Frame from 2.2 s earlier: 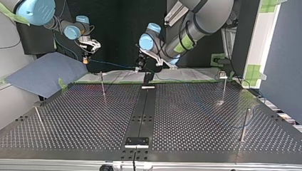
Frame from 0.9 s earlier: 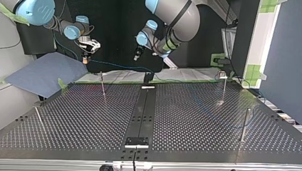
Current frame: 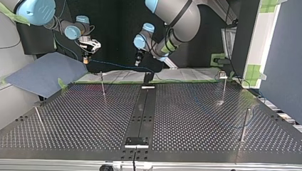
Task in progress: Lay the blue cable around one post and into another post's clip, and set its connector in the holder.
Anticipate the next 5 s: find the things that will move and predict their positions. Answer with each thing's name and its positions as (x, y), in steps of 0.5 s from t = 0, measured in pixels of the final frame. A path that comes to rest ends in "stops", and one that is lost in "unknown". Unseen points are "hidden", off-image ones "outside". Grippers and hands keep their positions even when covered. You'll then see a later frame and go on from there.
robot's left gripper: (137, 63) (139, 68) (138, 68) (138, 69) (138, 69) (139, 69) (139, 70) (137, 68) (133, 66) (124, 62) (121, 62)
robot's right gripper: (87, 60) (87, 60) (87, 60) (87, 60) (87, 60) (87, 60) (87, 60) (86, 60) (81, 62) (76, 64) (67, 66)

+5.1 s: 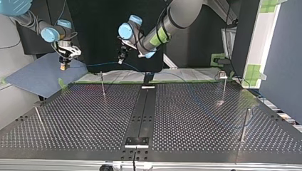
robot's left gripper: (120, 63) (116, 64) (122, 69) (125, 71) (124, 71) (120, 68) (115, 67) (119, 71) (121, 72) (122, 67) (122, 68)
robot's right gripper: (65, 66) (65, 68) (66, 70) (66, 71) (68, 72) (67, 73) (65, 74) stops

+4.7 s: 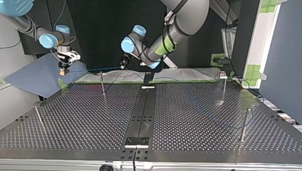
robot's left gripper: (122, 68) (123, 68) (124, 71) (124, 71) (124, 72) (125, 75) (123, 76) (123, 66) (127, 66) (128, 71) (130, 72)
robot's right gripper: (64, 71) (64, 73) (64, 74) (64, 75) (62, 79) stops

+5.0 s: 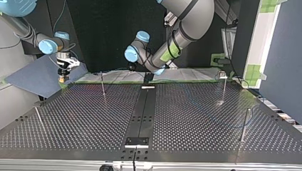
robot's left gripper: (130, 72) (129, 72) (129, 72) (128, 73) (128, 73) (127, 75) (127, 75) (128, 76) (128, 75) (123, 73) (119, 67)

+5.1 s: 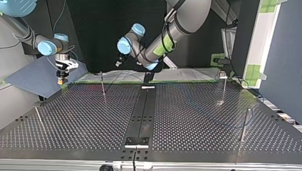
robot's left gripper: (119, 64) (120, 62) (120, 63) (121, 63) (121, 63) (123, 67) (131, 75) (135, 74) (146, 80) (155, 79) (160, 72)

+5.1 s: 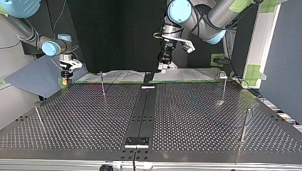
blue cable: (187, 94) (187, 94) (187, 94) (187, 94) (186, 94) (185, 95) (183, 95) (178, 96) (175, 97) (172, 97) (170, 96)
robot's left gripper: (161, 70) (166, 62) (170, 53) (174, 45) stops
robot's right gripper: (67, 81) (68, 81) (68, 81) (67, 82) (66, 86) (65, 93) (68, 96) (63, 100) (54, 104) (47, 101) (42, 98)

